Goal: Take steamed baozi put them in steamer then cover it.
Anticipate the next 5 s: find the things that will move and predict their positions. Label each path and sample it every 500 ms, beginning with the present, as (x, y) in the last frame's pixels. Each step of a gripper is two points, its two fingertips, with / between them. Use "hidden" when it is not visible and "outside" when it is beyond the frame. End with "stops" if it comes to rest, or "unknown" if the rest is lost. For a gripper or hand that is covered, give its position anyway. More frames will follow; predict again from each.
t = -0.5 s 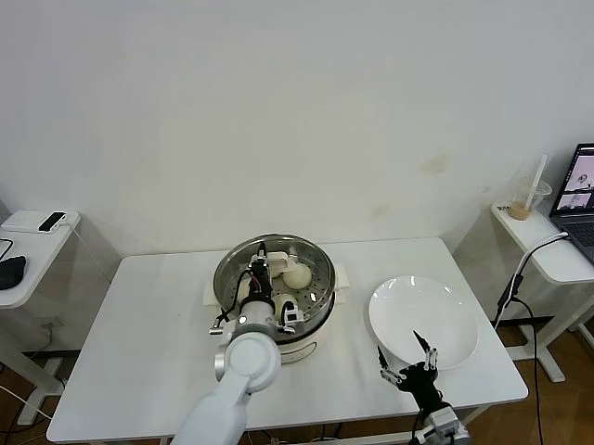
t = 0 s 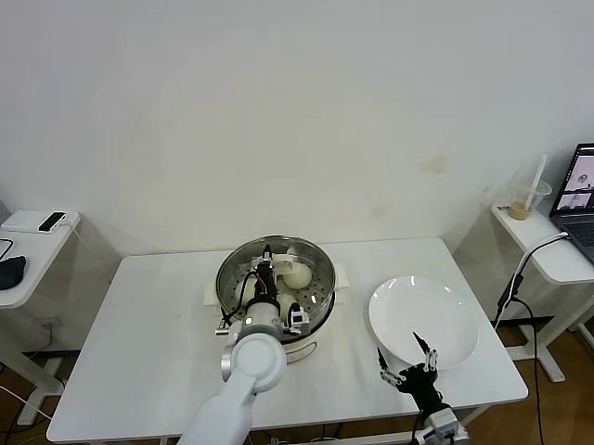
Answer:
robot's left gripper: (269, 246)/(270, 249) (271, 245)/(271, 249) (268, 235)/(270, 255) (267, 231)/(269, 253) (270, 241)/(270, 247) (270, 242)/(271, 245) (269, 246)/(270, 249) (268, 247)/(269, 250) (266, 239)/(270, 257) (261, 245)/(271, 272) (214, 275)/(248, 297)

